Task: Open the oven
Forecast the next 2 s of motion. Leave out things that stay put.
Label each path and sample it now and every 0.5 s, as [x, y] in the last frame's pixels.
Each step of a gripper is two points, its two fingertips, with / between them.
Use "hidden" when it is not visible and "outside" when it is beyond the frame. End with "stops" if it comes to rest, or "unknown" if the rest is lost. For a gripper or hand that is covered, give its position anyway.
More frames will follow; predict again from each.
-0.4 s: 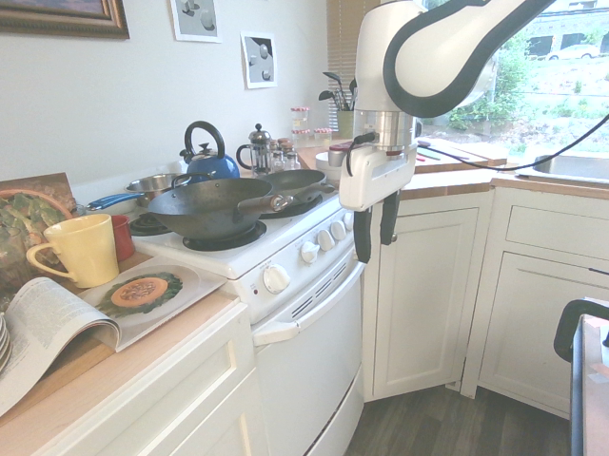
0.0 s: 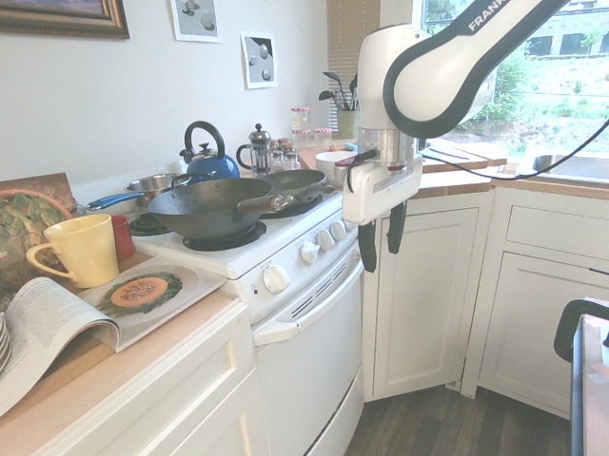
robot gripper: [371, 272]/[394, 253] [351, 298]/[375, 278] [343, 306]/[366, 287] [335, 314]/[358, 295] [329, 320]/[351, 302]

